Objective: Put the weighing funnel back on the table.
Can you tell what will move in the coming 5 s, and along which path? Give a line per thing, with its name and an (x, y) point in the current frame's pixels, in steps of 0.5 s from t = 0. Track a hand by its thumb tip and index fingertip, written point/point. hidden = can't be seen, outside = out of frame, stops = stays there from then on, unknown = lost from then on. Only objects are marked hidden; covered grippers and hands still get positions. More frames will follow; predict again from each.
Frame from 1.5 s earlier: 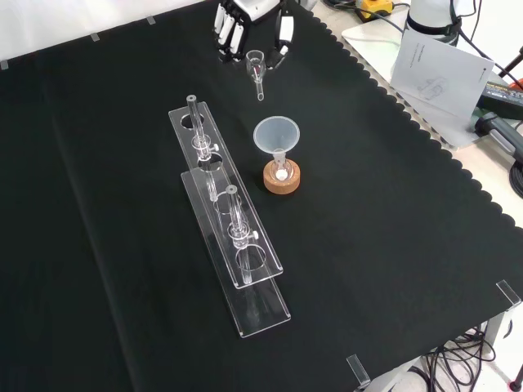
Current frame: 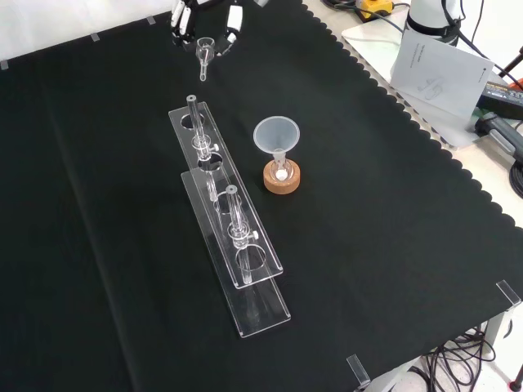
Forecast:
clear glass weighing funnel: (205, 56) (196, 64) (185, 78) (179, 91) (179, 105) (181, 119) (183, 127) stops
five-fingered robot hand: (217, 53)/(191, 48) (209, 62)/(181, 58) (198, 75)/(171, 71) (193, 88)/(167, 85) (193, 100)/(167, 99) (195, 112)/(169, 112) (197, 119)/(170, 120) (198, 120)/(171, 122) (200, 118)/(166, 121) (202, 116)/(160, 120) (204, 109)/(155, 112)

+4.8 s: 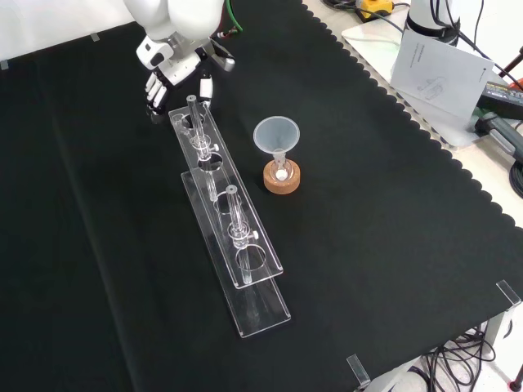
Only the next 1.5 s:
five-fingered robot hand: (203, 114)/(156, 119) (204, 102)/(154, 101) (212, 79)/(158, 73) (221, 63)/(164, 54)

